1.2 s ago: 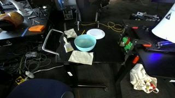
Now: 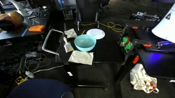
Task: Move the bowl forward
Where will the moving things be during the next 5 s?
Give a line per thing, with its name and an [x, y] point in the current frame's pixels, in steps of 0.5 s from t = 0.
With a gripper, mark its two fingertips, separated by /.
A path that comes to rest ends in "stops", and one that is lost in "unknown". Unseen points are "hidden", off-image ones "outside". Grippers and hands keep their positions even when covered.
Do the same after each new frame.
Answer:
gripper: outside outside [100, 4]/[96, 7] [94, 18]/[88, 22] [93, 21]/[87, 25] [94, 23]/[89, 28] [94, 27]/[89, 32] [94, 31]/[89, 36] [94, 34]/[89, 38] [92, 37]/[90, 39] [91, 38]/[91, 38]

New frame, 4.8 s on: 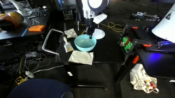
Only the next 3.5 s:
light blue plastic bowl: [86, 43] [86, 42] [91, 42] [96, 43] [100, 43] [103, 45] [106, 45] [106, 45]
gripper: [91, 38]/[91, 38] [91, 37]/[91, 37] [94, 36]/[94, 36] [97, 36]/[97, 36] [98, 37]/[98, 38] [100, 38]/[100, 39] [103, 39]/[104, 40] [101, 35]/[104, 40]

